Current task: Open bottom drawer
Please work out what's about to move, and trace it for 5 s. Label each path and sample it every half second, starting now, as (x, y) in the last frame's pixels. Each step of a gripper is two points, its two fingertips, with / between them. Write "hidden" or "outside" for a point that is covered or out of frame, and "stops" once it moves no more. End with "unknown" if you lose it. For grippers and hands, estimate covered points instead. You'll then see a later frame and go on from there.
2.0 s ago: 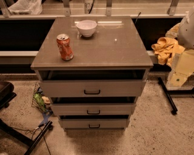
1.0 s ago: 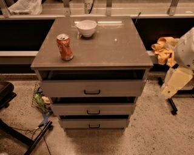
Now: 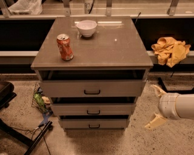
robot gripper with yellow fingers: (151, 85)/(145, 127) (150, 83)/(140, 121) (148, 83)/(139, 119) (145, 93)/(136, 129) (142, 103)/(134, 139) (136, 113)/(130, 148) (129, 118)/(125, 152) (123, 117)/(122, 149) (119, 117)/(117, 147) (115, 117)/(112, 144) (113, 116)/(109, 140)

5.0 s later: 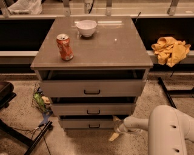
grey drawer with black handle: (94, 123) (94, 123) (94, 123) (94, 123) (94, 123) (94, 123) (94, 124) (94, 124) (94, 125) (94, 126) (94, 127)
robot gripper with yellow fingers: (113, 116)/(109, 140) (112, 116)/(109, 140) (111, 117)/(108, 141) (110, 116)/(107, 140) (109, 116)/(106, 138) (108, 118)/(106, 131) (107, 120)/(106, 126) (107, 121)/(106, 127) (107, 121)/(106, 127) (107, 124)/(106, 130) (107, 125)/(106, 131)

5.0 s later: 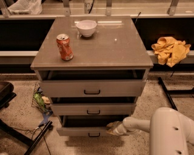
robot gripper with yellow fingers: (107, 125)/(106, 131) (109, 131)/(109, 136) (112, 142)/(112, 145) (112, 143)/(111, 146) (111, 138)/(110, 141) (111, 130)/(111, 133) (112, 122)/(112, 125) (113, 121)/(113, 124) (114, 123)/(114, 125) (115, 125)/(115, 128) (116, 128)/(116, 131)

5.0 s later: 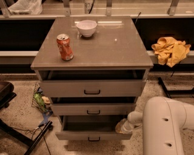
grey drawer with black handle: (94, 129) (94, 129) (94, 129) (94, 129) (94, 129) (94, 129) (94, 130) (94, 131) (94, 134) (94, 136) (94, 137)
robot gripper with yellow fingers: (116, 128)/(116, 131) (117, 133)/(117, 136) (115, 129)/(115, 132) (113, 127)/(113, 129) (112, 126)/(112, 129) (110, 126)/(110, 129) (109, 128)/(109, 130) (109, 129)/(110, 132) (112, 136)/(112, 139) (112, 138)/(112, 141) (113, 146)/(114, 149)

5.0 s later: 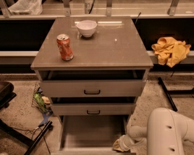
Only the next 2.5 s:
robot gripper with yellow fingers: (113, 146)/(114, 149) (114, 150)/(114, 152) (114, 154)/(114, 154) (114, 151)/(115, 154) (114, 148)/(115, 154) (113, 147)/(115, 154)

